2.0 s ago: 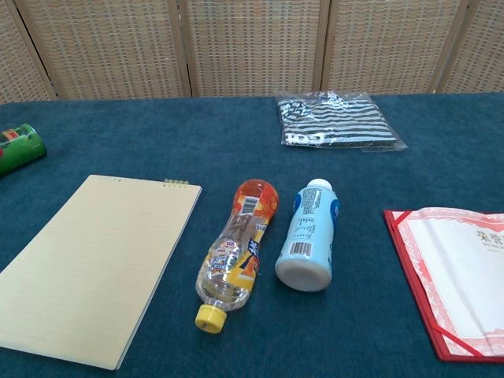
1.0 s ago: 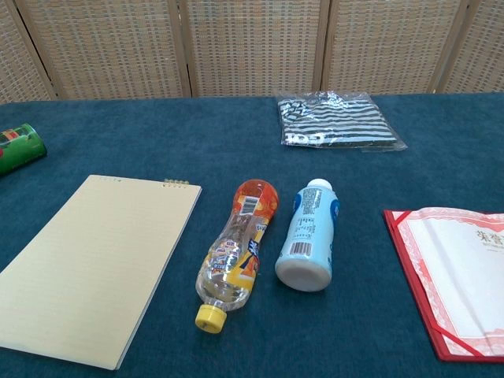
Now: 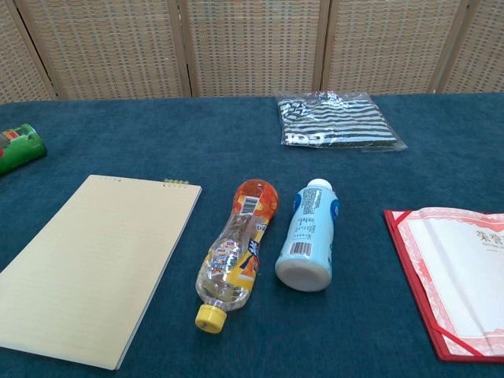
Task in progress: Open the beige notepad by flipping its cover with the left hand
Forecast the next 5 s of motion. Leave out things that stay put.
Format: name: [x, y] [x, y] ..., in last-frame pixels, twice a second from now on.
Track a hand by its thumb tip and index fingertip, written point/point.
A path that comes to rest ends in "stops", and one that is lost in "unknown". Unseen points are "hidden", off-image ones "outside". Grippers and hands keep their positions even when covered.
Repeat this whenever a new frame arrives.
beige spiral notepad: [90, 265] [90, 265] [90, 265] [90, 265] [90, 265] [90, 265] [90, 265] [92, 263] [94, 259] [97, 253] [101, 246]
left robot hand: [0, 232]/[9, 142] [14, 295]/[65, 199] [21, 323]/[79, 232] [11, 350]/[75, 259] [10, 359]/[75, 270] [17, 356]/[79, 269] [23, 353]/[82, 268] [30, 348]/[86, 266] [35, 340]/[89, 261] [40, 325]/[88, 253] [43, 315]/[87, 246]

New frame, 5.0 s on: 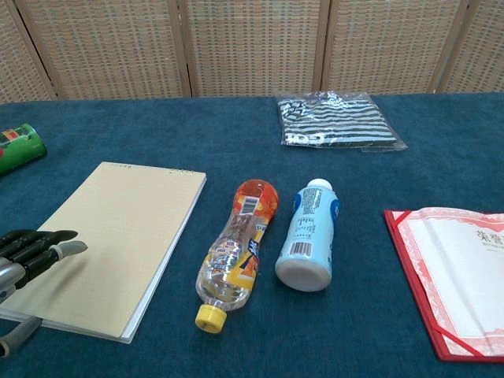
beige spiral notepad: [101, 246] [106, 237] [109, 232] [109, 231] [107, 230] [105, 229] [101, 227] [96, 228] [84, 239] [66, 259] [49, 276]
left robot hand: [43, 315]/[87, 246] [52, 294]/[97, 237] [60, 272]/[102, 219] [59, 267]/[100, 214] [57, 262]/[98, 207] [58, 251]/[98, 197] [63, 229]/[93, 188] [60, 212]/[80, 189] [44, 214]/[67, 190] [24, 237]/[48, 214] [6, 254]/[31, 232]

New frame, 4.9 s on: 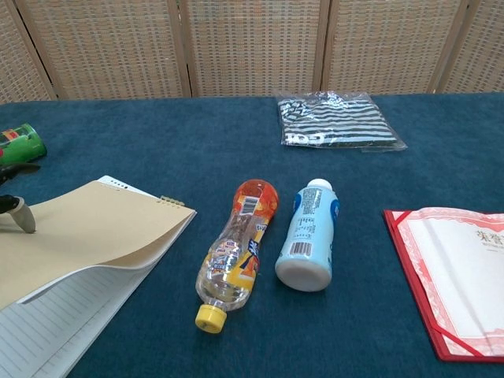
beige spiral notepad: [54, 274] [33, 286] [17, 298] [8, 306] [28, 282] [41, 254] [58, 237] [67, 230] [75, 223] [82, 220] [83, 227]
left robot hand: [6, 254]/[31, 232] outside outside outside outside [12, 145]/[24, 126] [44, 124]/[58, 99] [70, 109]/[81, 88] [88, 101]/[96, 84] [102, 94]/[107, 77] [102, 110]/[109, 91]

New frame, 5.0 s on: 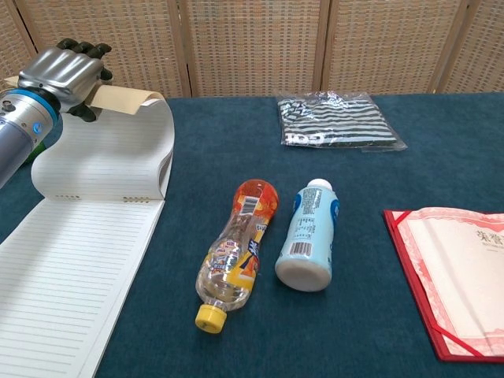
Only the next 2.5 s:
beige spiral notepad: [83, 227] [85, 230] [84, 241] [83, 246] stops
left robot hand: [102, 110]/[109, 91] [92, 119]/[104, 78] [75, 93]/[86, 43] [59, 90]/[70, 22] [30, 89]/[29, 4] outside

